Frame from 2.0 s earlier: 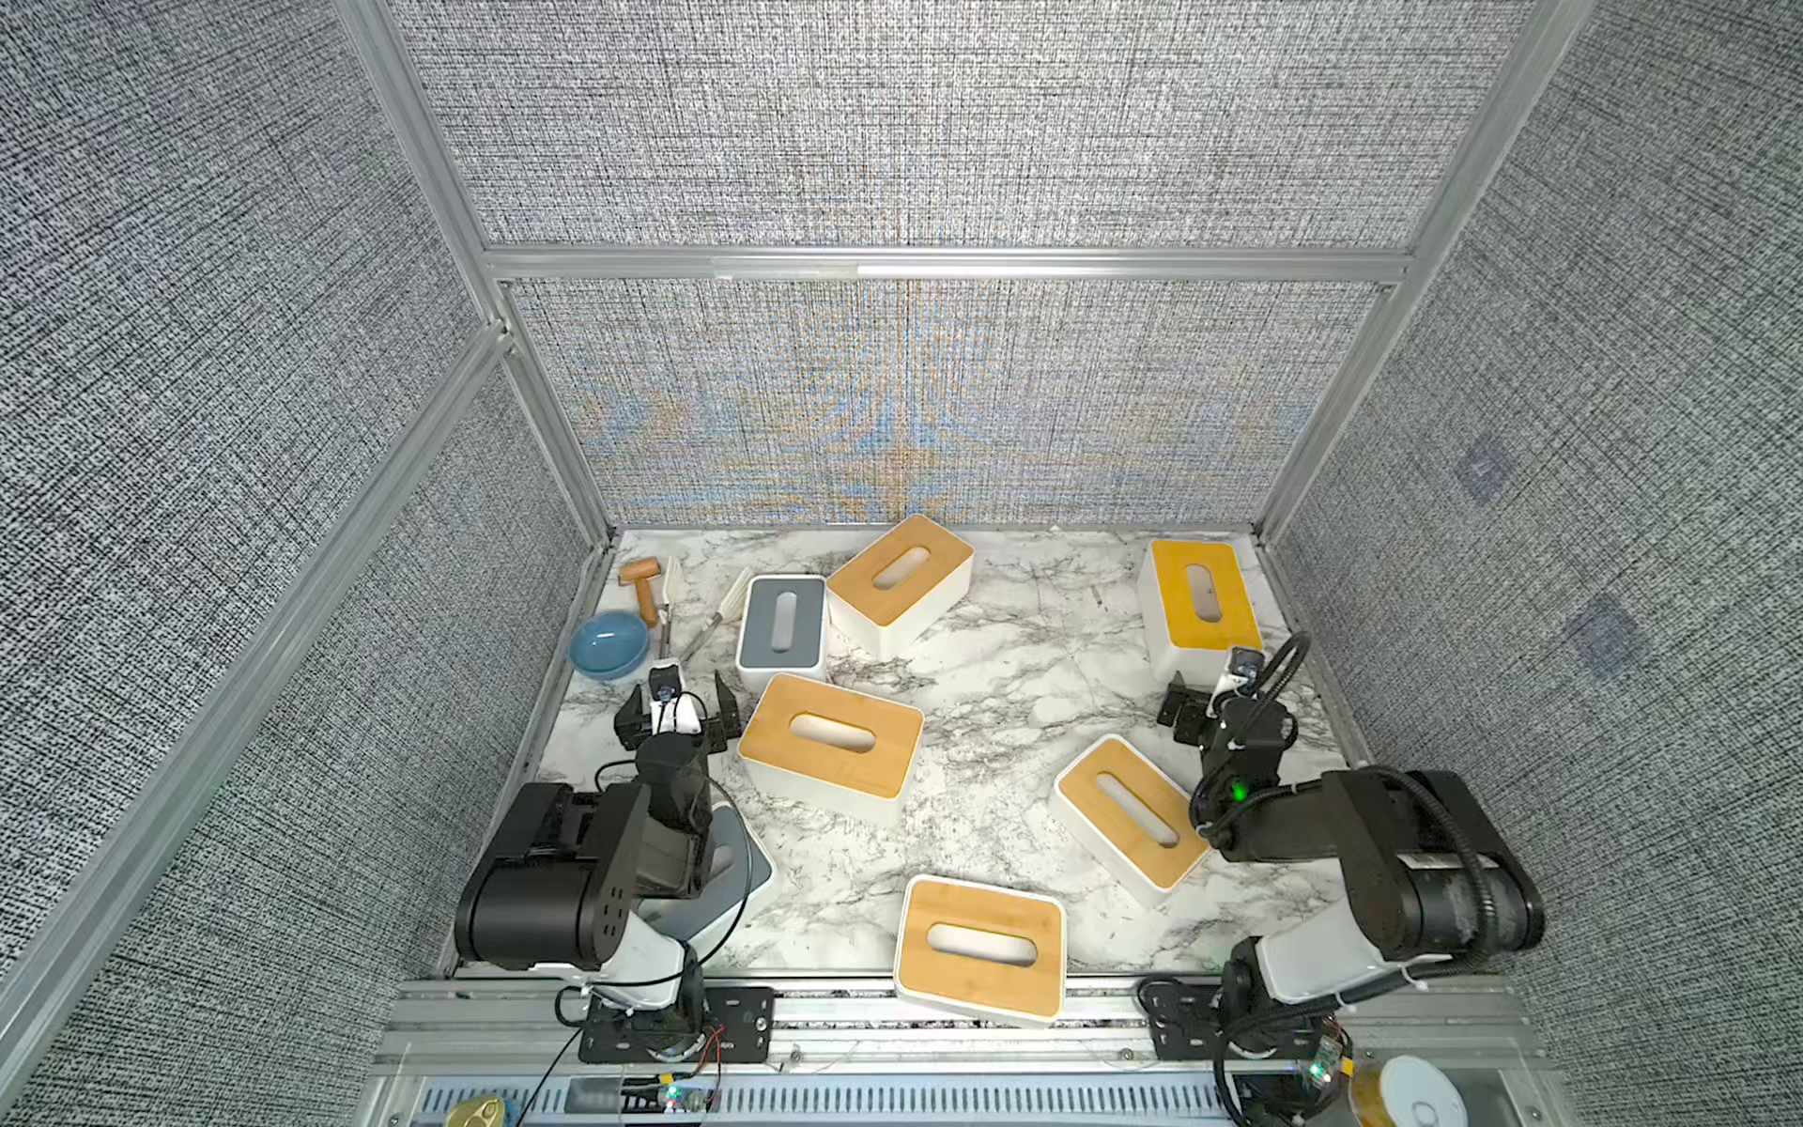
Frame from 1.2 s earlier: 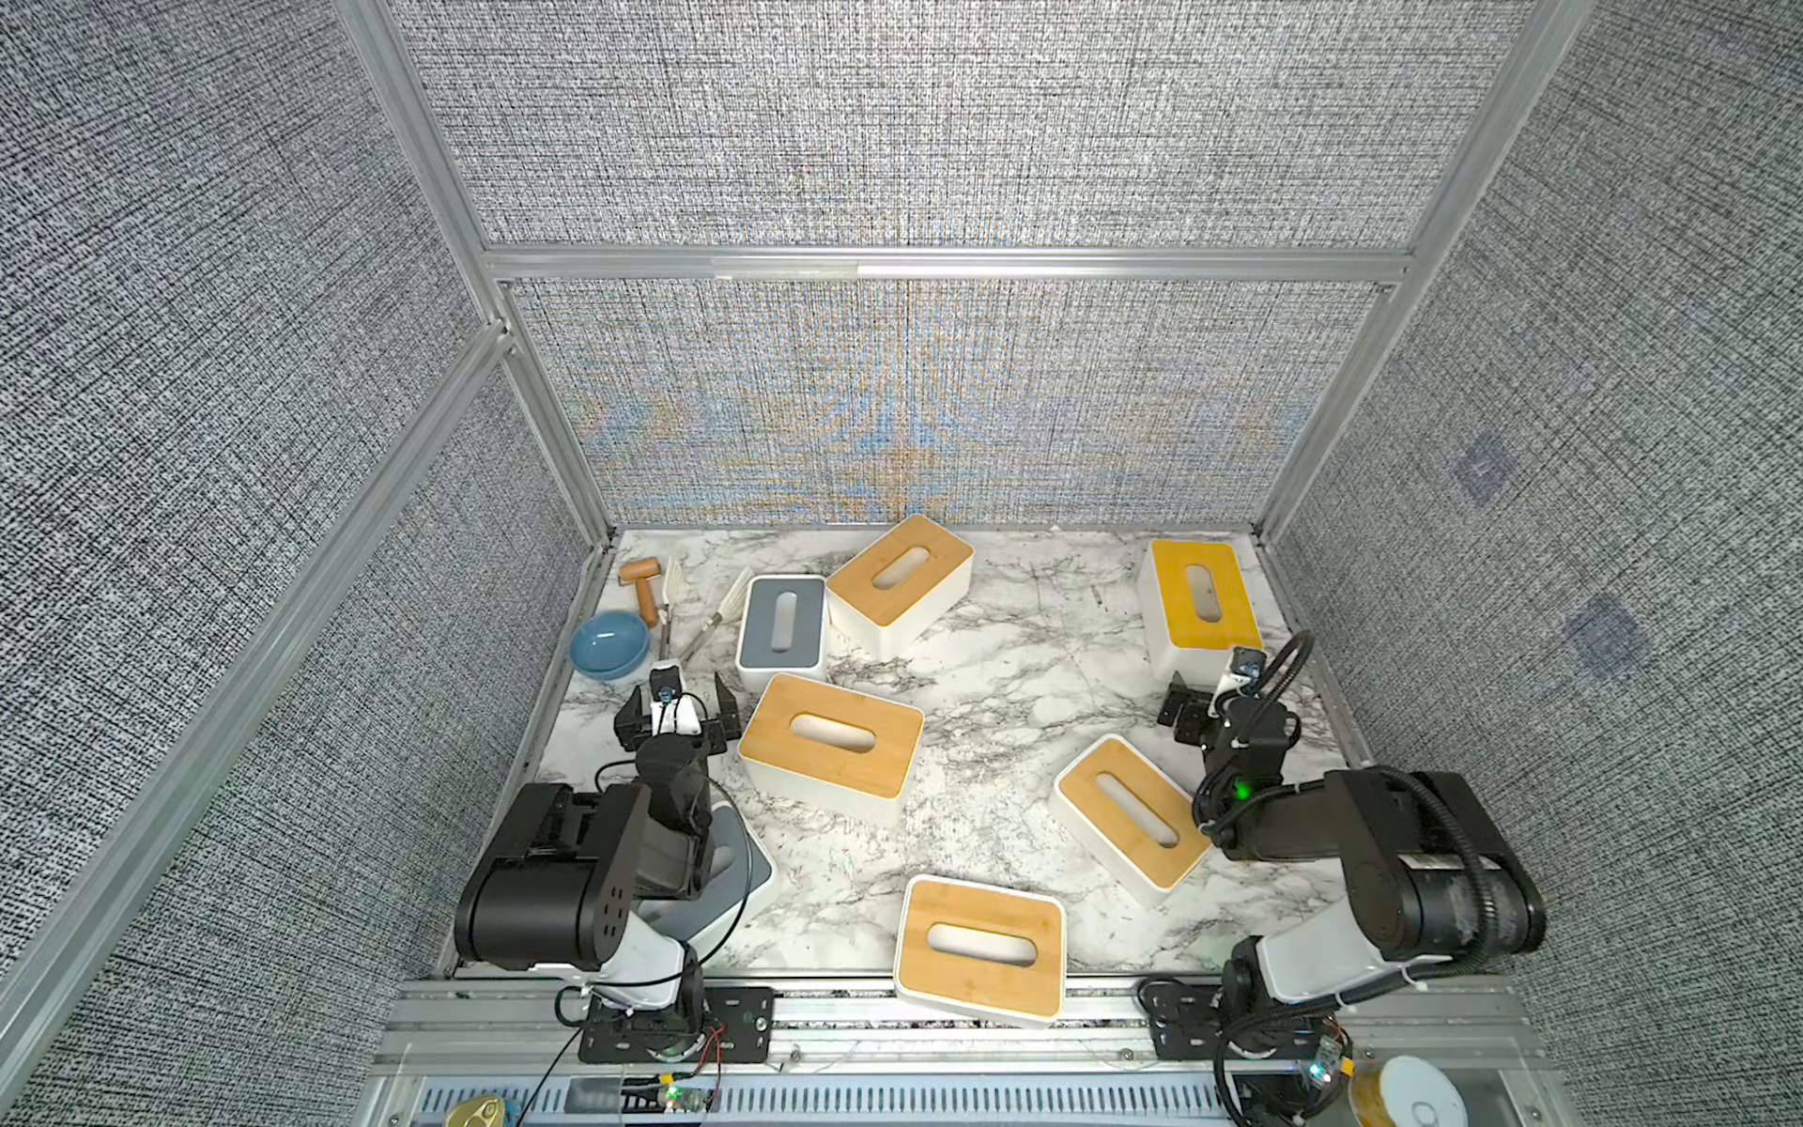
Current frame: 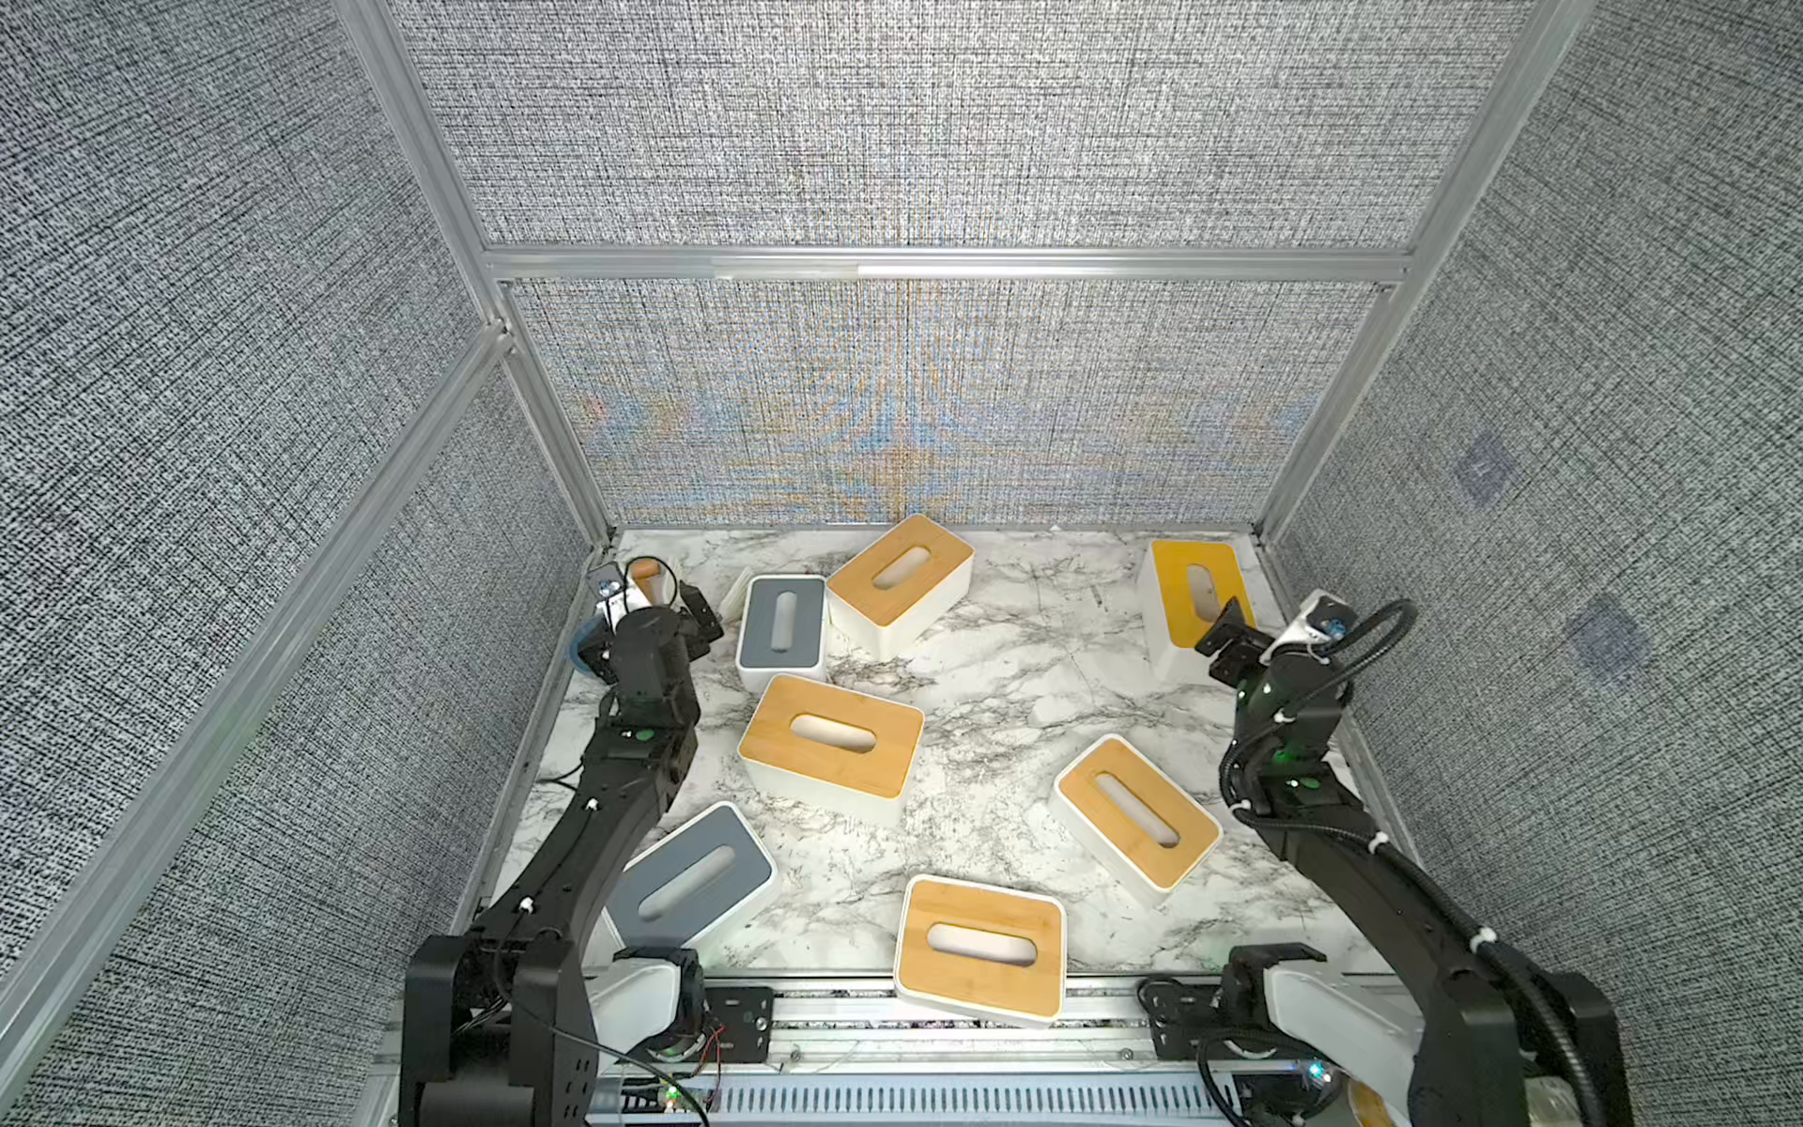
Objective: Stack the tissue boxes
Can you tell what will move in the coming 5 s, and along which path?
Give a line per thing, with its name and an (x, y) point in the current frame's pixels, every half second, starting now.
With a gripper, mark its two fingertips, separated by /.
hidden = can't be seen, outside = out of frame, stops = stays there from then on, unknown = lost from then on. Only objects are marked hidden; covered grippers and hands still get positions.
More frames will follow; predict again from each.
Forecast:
white tissue box with wooden lid: (901, 583) (901, 583) (901, 583) (901, 583) (905, 580) (910, 576) (921, 587) (937, 613) (950, 637) stops
robot's left gripper: (608, 622)/(682, 587) (670, 599)/(734, 563) (796, 594)/(842, 556) (850, 598)/(889, 557) (852, 606)/(884, 572) (851, 612)/(882, 580) (856, 604)/(886, 582) (864, 614)/(898, 604) (880, 633)/(916, 628) (873, 604)/(933, 595) (834, 588)/(906, 593)
robot's right gripper: (1233, 602)/(1307, 638) (1254, 584)/(1304, 638) (1179, 597)/(1229, 639) (1159, 632)/(1216, 667) (1164, 641)/(1222, 673) (1165, 648)/(1224, 681) (1169, 652)/(1229, 685) (1170, 649)/(1232, 683) (1171, 651)/(1233, 687) (1190, 651)/(1252, 700) (1229, 636)/(1275, 703)

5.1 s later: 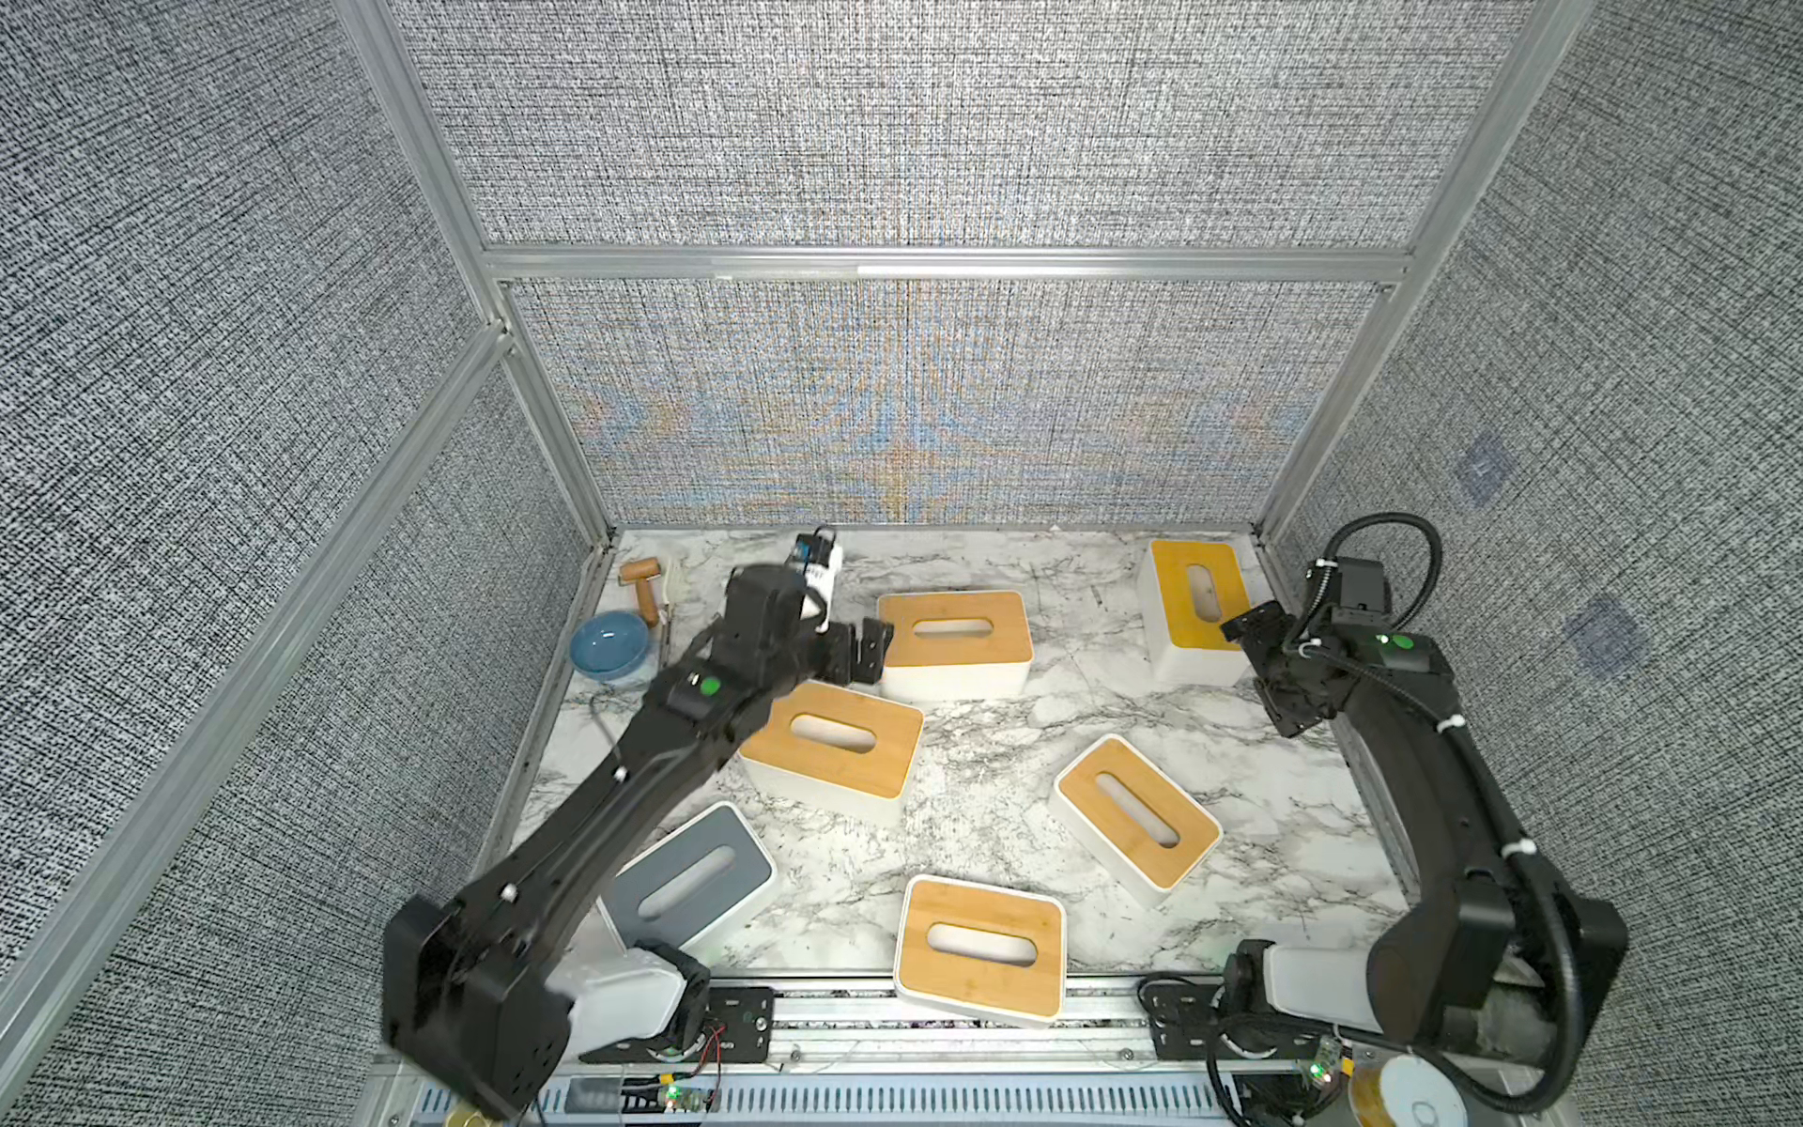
white tissue box with yellow lid: (1200, 609) (1200, 609) (1200, 609) (1192, 609) (1197, 597) (1203, 575) (1114, 533) (1009, 563) (980, 592) (968, 602) (962, 604)
robot's left gripper: (819, 616)/(890, 629) (814, 627)/(882, 666) (823, 624)/(889, 668) (828, 626)/(892, 672) (830, 627)/(894, 673) (832, 629)/(896, 674) (836, 631)/(898, 676) (846, 635)/(905, 675) (850, 628)/(909, 655) (851, 635)/(911, 654) (850, 609)/(913, 624)
robot's right gripper: (1230, 636)/(1268, 704) (1218, 611)/(1236, 670) (1214, 618)/(1227, 664) (1205, 625)/(1214, 658) (1217, 617)/(1228, 651) (1231, 595)/(1249, 629) (1172, 540)/(1206, 562) (1054, 564)/(1092, 569) (1021, 590)/(1057, 592) (1007, 596)/(1042, 597) (996, 583)/(1043, 585)

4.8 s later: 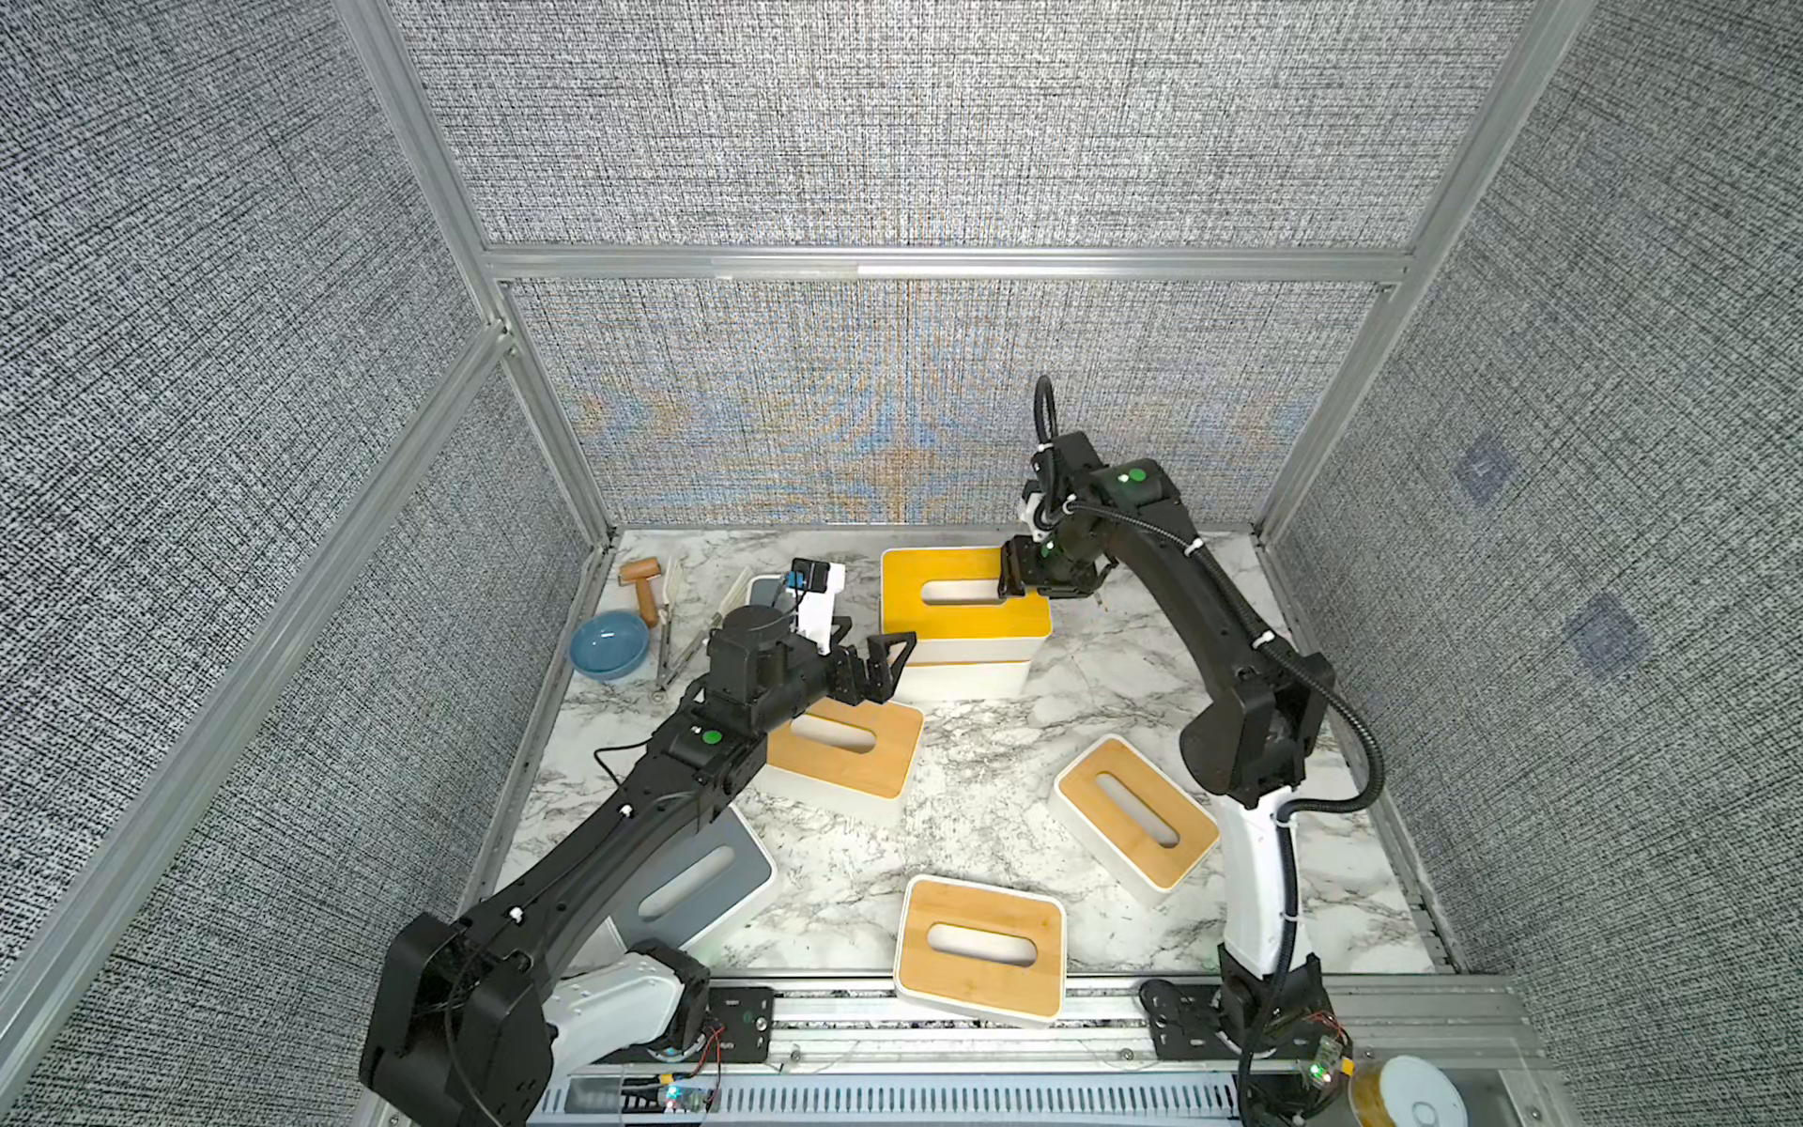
robot's left gripper: (852, 622)/(914, 638) (842, 590)/(906, 600) (862, 593)/(916, 588) (873, 603)/(924, 594) (872, 606)/(923, 596) (876, 608)/(925, 597) (874, 600)/(924, 587) (811, 616)/(874, 603) (784, 774)/(839, 721) (814, 796)/(848, 741) (832, 798)/(858, 750)
robot's right gripper: (1001, 593)/(1043, 594) (1010, 569)/(1074, 570) (1021, 581)/(1077, 601) (996, 564)/(1044, 590) (988, 562)/(1033, 589) (989, 556)/(1034, 584) (998, 551)/(1042, 579) (1045, 528)/(1098, 551) (1088, 547)/(1149, 567) (1080, 581)/(1138, 594) (1070, 600)/(1126, 611)

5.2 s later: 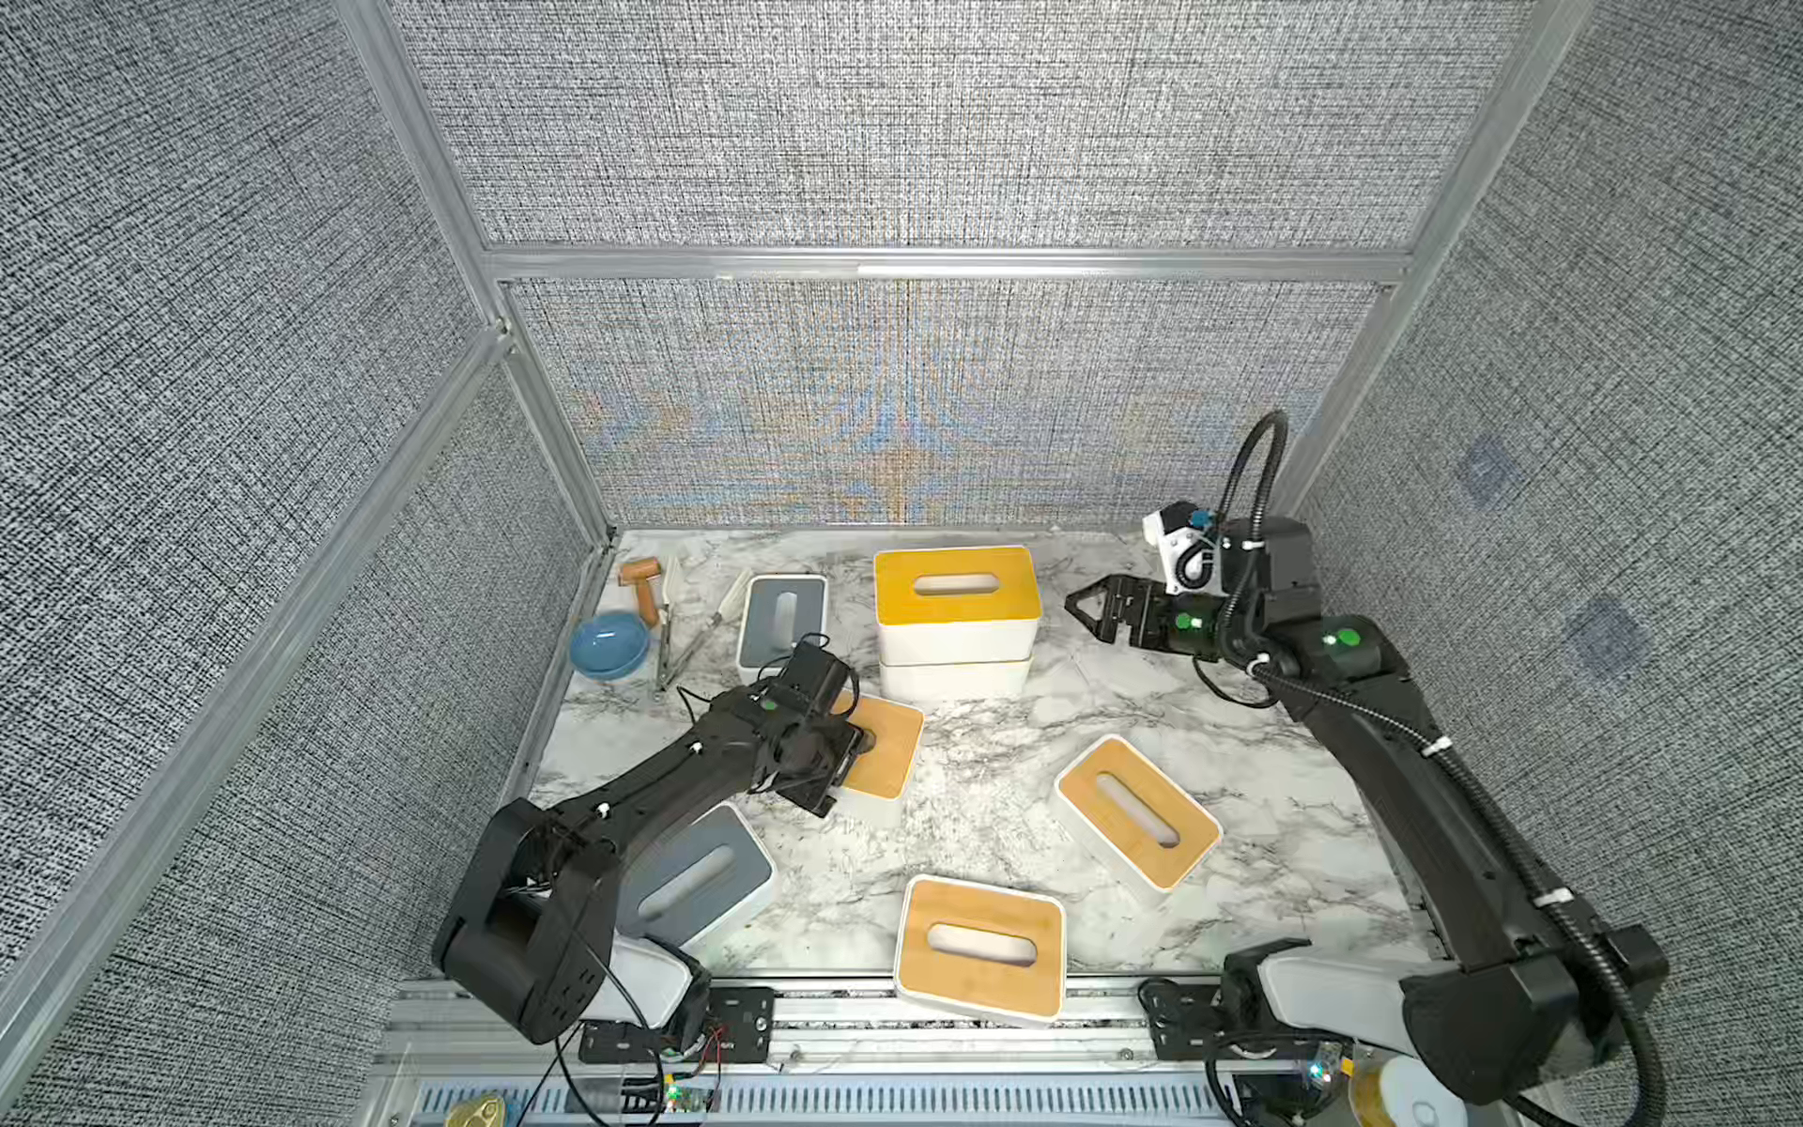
white tissue box with wooden lid: (831, 747) (842, 747) (800, 699) (846, 619) (930, 620) (947, 606) (947, 558) (952, 539) (954, 542) (963, 536) (975, 533)
robot's left gripper: (834, 800)/(858, 755) (832, 794)/(852, 759) (768, 754)/(796, 725) (790, 623)/(830, 632) (859, 604)/(886, 634) (877, 606)/(902, 636) (883, 543)/(911, 568) (894, 536)/(925, 554) (899, 535)/(931, 551) stops
robot's right gripper: (1067, 602)/(1123, 612) (1059, 605)/(1115, 613) (1056, 591)/(1111, 600) (1067, 563)/(1122, 571) (1062, 575)/(1104, 574) (1019, 584)/(1059, 576) (1037, 573)/(1098, 562) (1046, 588)/(1110, 578) stops

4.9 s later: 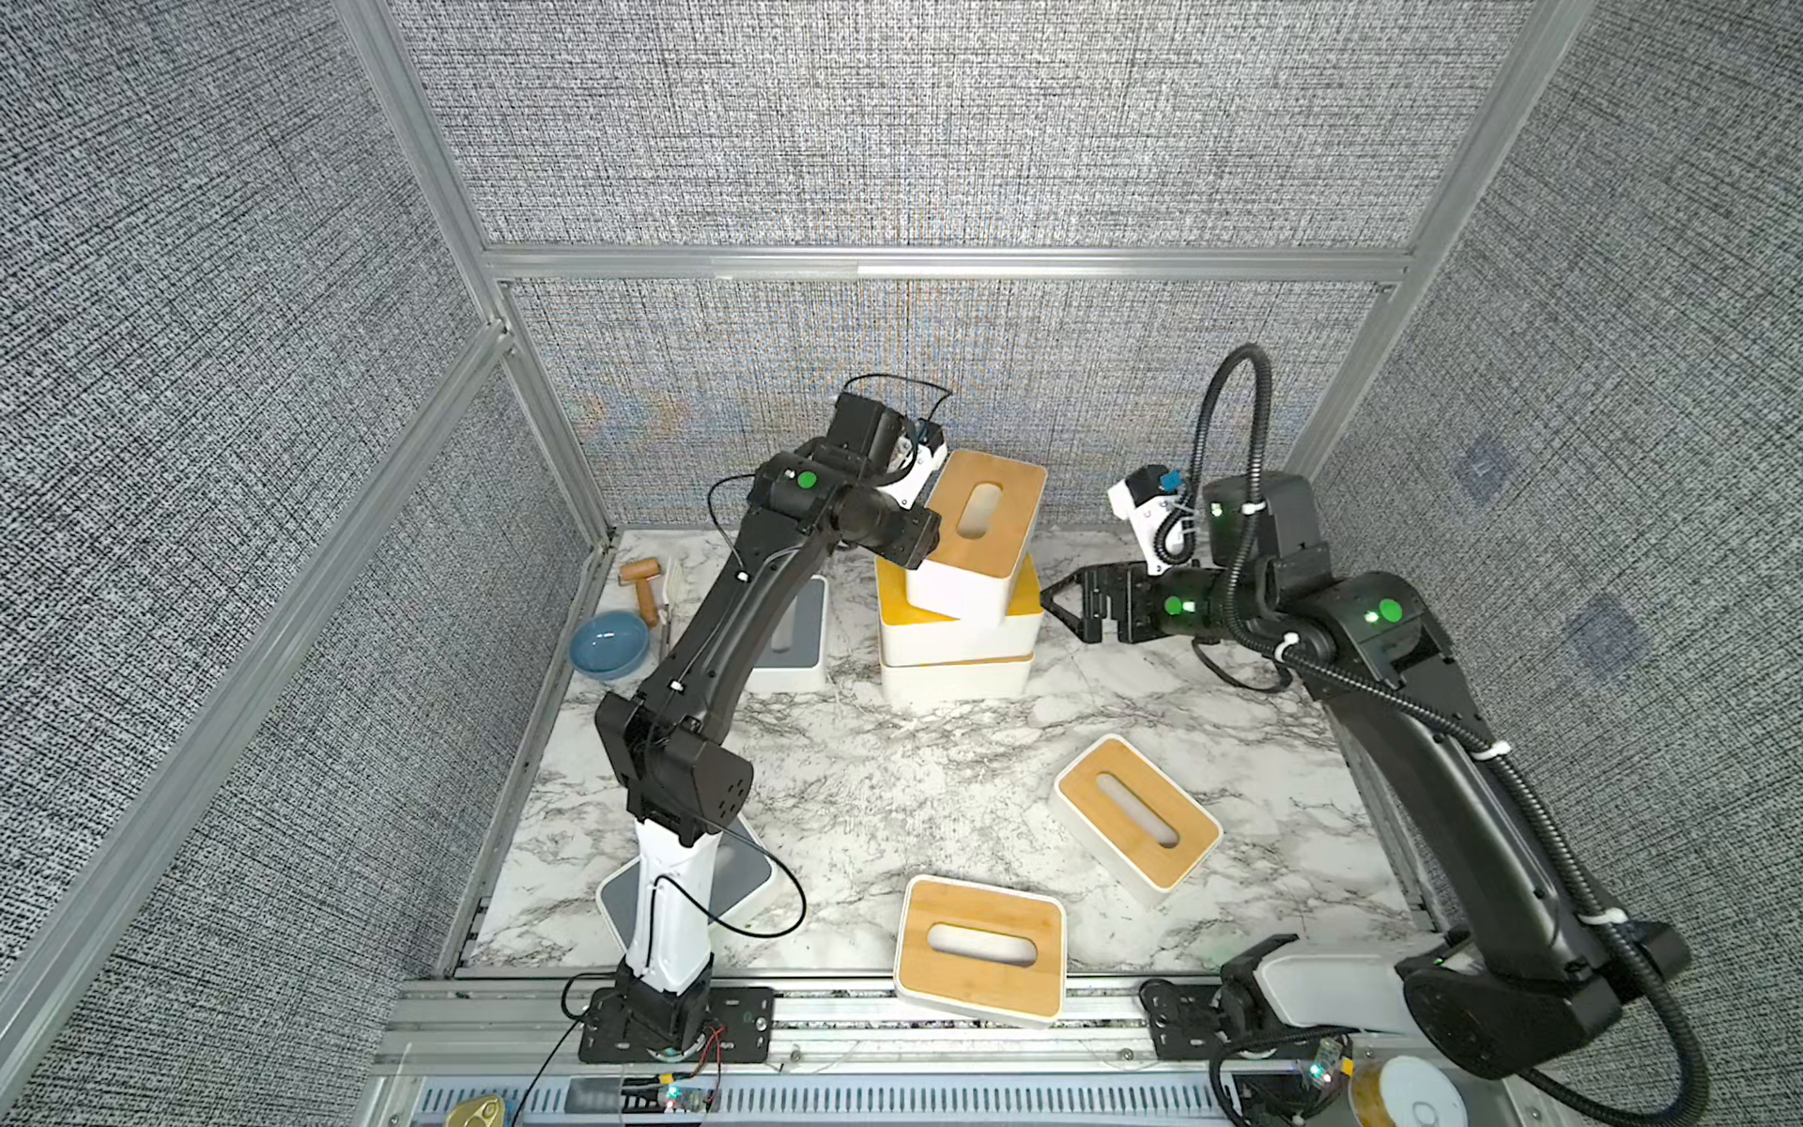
robot's left gripper: (900, 525)/(936, 543) (886, 507)/(932, 527) (850, 568)/(921, 565) (898, 580)/(951, 562) (912, 576)/(961, 555) (919, 581)/(967, 560) (922, 574)/(970, 552) (906, 575)/(960, 554) (887, 567)/(941, 546) (875, 556)/(927, 536) (883, 550)/(933, 531)
robot's right gripper: (1043, 598)/(1107, 589) (1044, 584)/(1111, 579) (1068, 478)/(1121, 497) (1038, 441)/(1076, 454) (1018, 440)/(1049, 451) (1003, 450)/(1034, 461) (1004, 461)/(1034, 470) (1012, 481)/(1041, 488) (1016, 500)/(1046, 505) (1026, 471)/(1064, 482) (1012, 486)/(1044, 500)

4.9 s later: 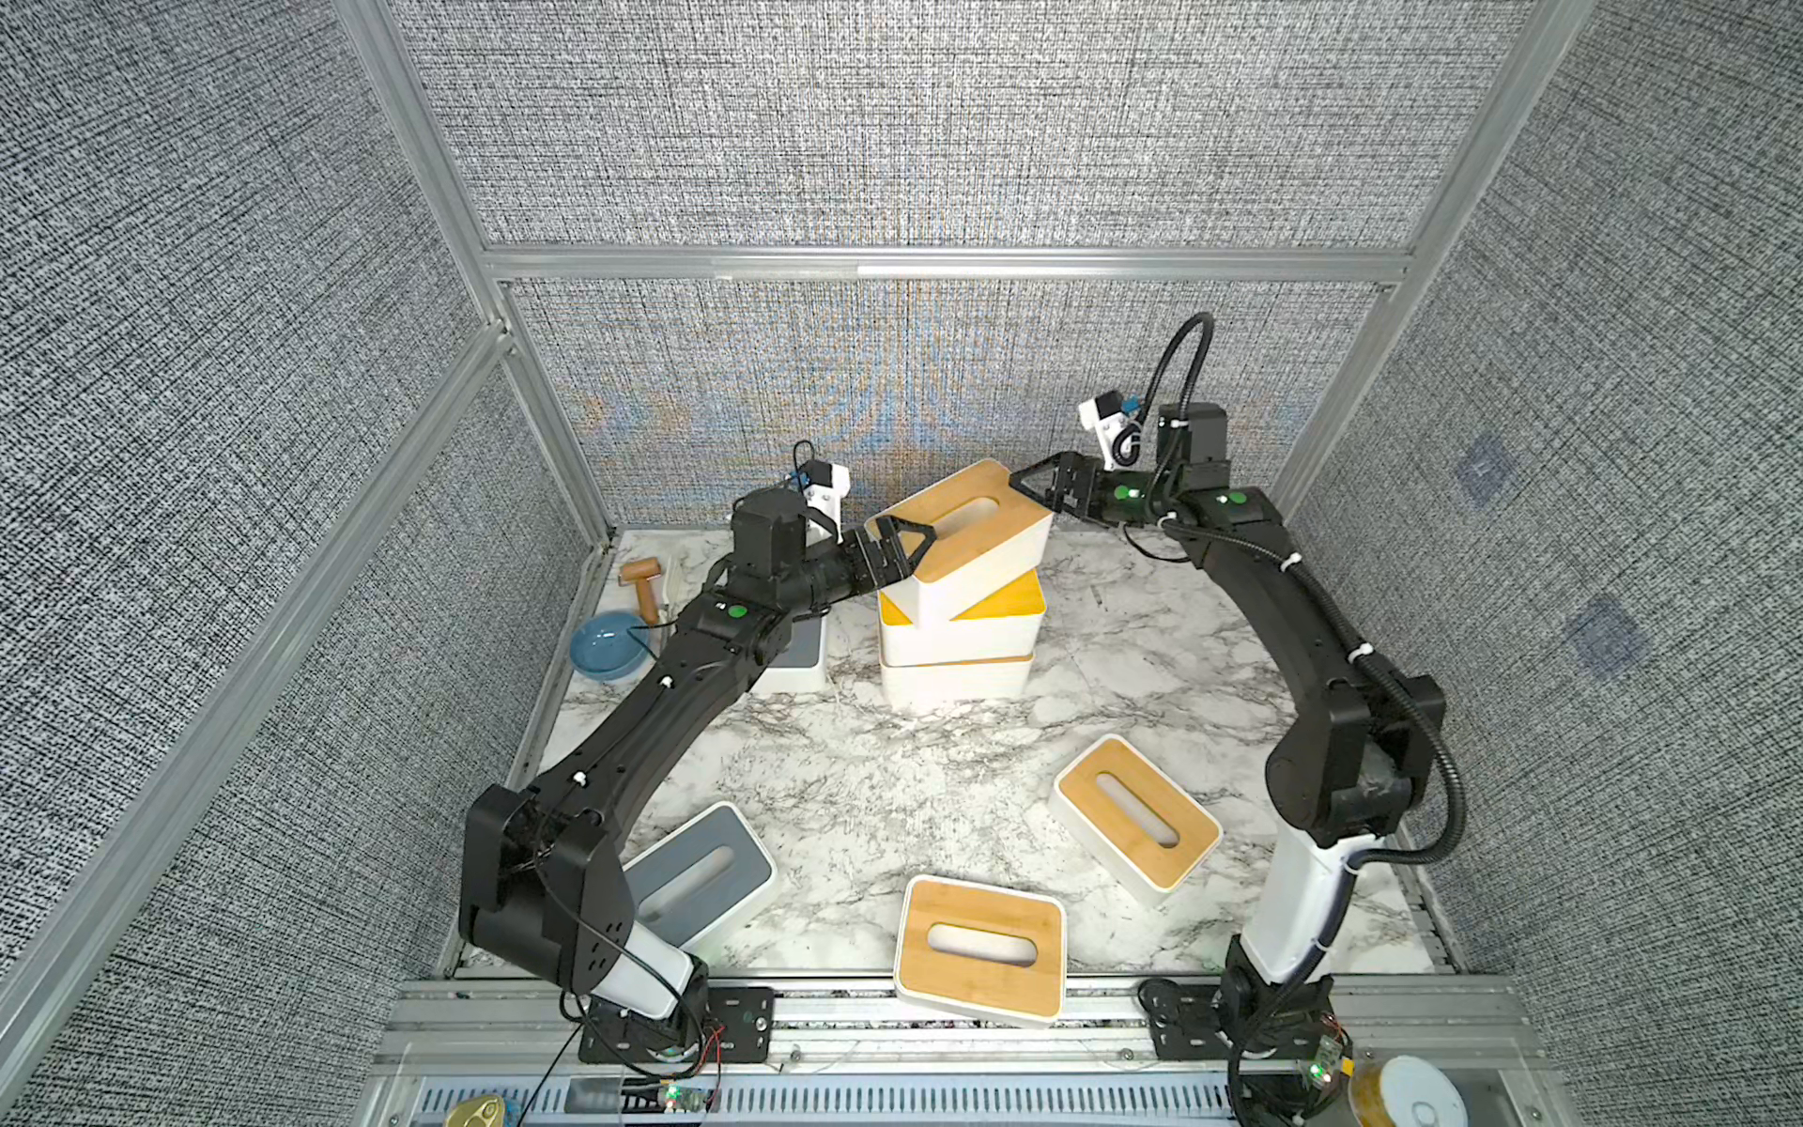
robot's left gripper: (883, 553)/(933, 533) (882, 549)/(933, 532) (881, 549)/(932, 534) (880, 549)/(931, 534) (878, 550)/(929, 535) (877, 549)/(928, 533) (867, 521)/(918, 508) (818, 538)/(875, 534) (885, 689)/(927, 732) (955, 811)/(957, 878) (974, 866)/(968, 929)
robot's right gripper: (1012, 479)/(1046, 493) (1014, 504)/(1047, 516) (1014, 523)/(1051, 534) (1013, 532)/(1050, 545) (1008, 524)/(1046, 537) (1008, 527)/(1046, 540) (1016, 510)/(1053, 523) (1053, 502)/(1093, 516) (1094, 539)/(1139, 556) (1098, 609)/(1143, 626) (1103, 634)/(1150, 651)

